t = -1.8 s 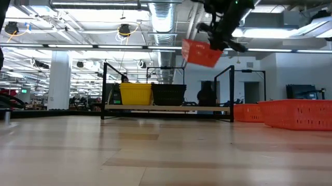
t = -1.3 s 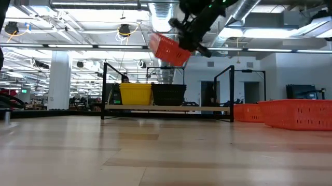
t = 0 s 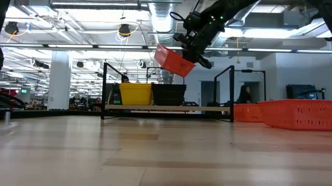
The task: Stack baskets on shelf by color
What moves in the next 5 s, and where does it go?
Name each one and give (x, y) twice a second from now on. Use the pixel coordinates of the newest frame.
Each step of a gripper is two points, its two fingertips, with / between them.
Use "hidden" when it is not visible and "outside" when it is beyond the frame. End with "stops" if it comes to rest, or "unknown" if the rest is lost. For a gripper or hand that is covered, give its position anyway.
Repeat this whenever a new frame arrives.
red plastic basket: (174, 61) (188, 66) (197, 69) (204, 77) (190, 54) (195, 67) (189, 58) (191, 52) (210, 56) (221, 77) (218, 88)
stack of yellow baskets: (136, 94) (136, 94) (145, 94) (144, 94) (133, 91) (135, 93) (138, 94) stops
stack of black baskets: (169, 95) (169, 95) (179, 95) (177, 95) (165, 86) (169, 92) (171, 94) stops
wooden shelf with black frame: (168, 100) (168, 100) (178, 100) (179, 100) (168, 90) (170, 97) (174, 100) stops
robot's right gripper: (177, 69)/(177, 69) (187, 77)/(187, 77) (200, 79)/(200, 79) (208, 86)/(208, 86) (192, 64)/(192, 64) (198, 76)/(198, 76) (190, 70)/(190, 70) (191, 66)/(191, 66) (219, 63)/(219, 63) (235, 83)/(235, 83) (227, 96)/(227, 96)

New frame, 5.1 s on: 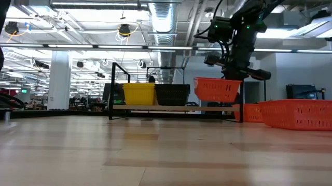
red plastic basket: (217, 89) (213, 88) (213, 87) (210, 89) (206, 90) (203, 91) (209, 105) (206, 112) (206, 112) (206, 112) (204, 104)
robot's right gripper: (227, 96)/(227, 96) (221, 95)/(221, 95) (220, 95)/(222, 95) (216, 93)/(223, 96) (210, 85)/(217, 88) (209, 84)/(216, 87) (210, 84)/(219, 87) (210, 81)/(219, 85) (231, 86)/(241, 88) (222, 103)/(234, 106) (223, 124)/(234, 126)

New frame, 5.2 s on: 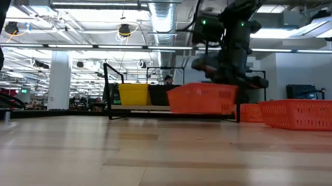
red plastic basket: (202, 98) (196, 32) (193, 35) (192, 63) (199, 63) (203, 73) (205, 78) (204, 81) (204, 86) (208, 92) (210, 97)
robot's right gripper: (223, 110)/(224, 111) (209, 46)/(209, 46) (202, 46)/(202, 46) (207, 71)/(207, 71) (218, 66)/(218, 66) (217, 82)/(217, 82) (218, 85)/(218, 85) (217, 87)/(218, 87) (214, 86)/(220, 87) (221, 86)/(229, 87) (206, 69)/(212, 71)

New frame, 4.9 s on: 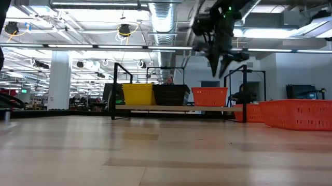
robot's left gripper: outside outside outside outside outside outside outside outside (140, 37)/(145, 36) (163, 52)/(168, 48) (169, 48)/(173, 43)
robot's right gripper: (213, 77)/(219, 78) (211, 35)/(216, 38) (244, 4)/(247, 10) (299, 49)/(299, 49) (313, 63)/(313, 62) (322, 43)/(322, 44) (315, 40)/(315, 40) (312, 39)/(313, 40) (312, 41)/(313, 42) (308, 39)/(309, 42) (330, 65)/(326, 67)

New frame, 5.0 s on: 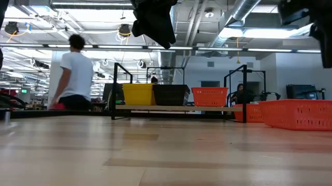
red plastic basket: (302, 114) (302, 114) (302, 114) (302, 114) (301, 114) (299, 114) (299, 115) (280, 112) (255, 109) (231, 106) (231, 110)
robot's left gripper: (169, 48)/(173, 43) (169, 47)/(172, 43) (169, 47)/(173, 42) (169, 47)/(174, 42) (169, 47)/(174, 42) (169, 47)/(174, 42) (169, 47)/(173, 42) (169, 47)/(173, 42) (169, 47)/(173, 42) (165, 49)/(168, 45) (157, 52)/(160, 47)
robot's right gripper: (330, 65)/(326, 67) (308, 81)/(303, 82) (321, 98)/(318, 100) (324, 104)/(316, 105) (314, 104)/(306, 105) (295, 100)/(290, 102) (304, 110)/(298, 111) (294, 113)/(292, 114) (231, 72)/(231, 72) (204, 97)/(204, 97) (205, 90)/(205, 94)

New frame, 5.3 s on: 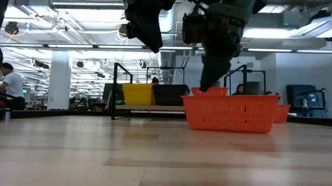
robot's left gripper: (157, 52)/(159, 48) (164, 50)/(165, 45) (198, 25)/(195, 20) (207, 60)/(205, 58) (212, 91)/(209, 94) (206, 91)/(203, 92) (205, 91)/(203, 91) (202, 88)/(201, 88) (163, 52)/(163, 52) (147, 4)/(147, 4) outside
robot's right gripper: (203, 80)/(203, 87) (248, 66)/(249, 73) (251, 18)/(256, 29) outside outside outside outside outside outside (302, 19)/(302, 19) (295, 73)/(295, 73)

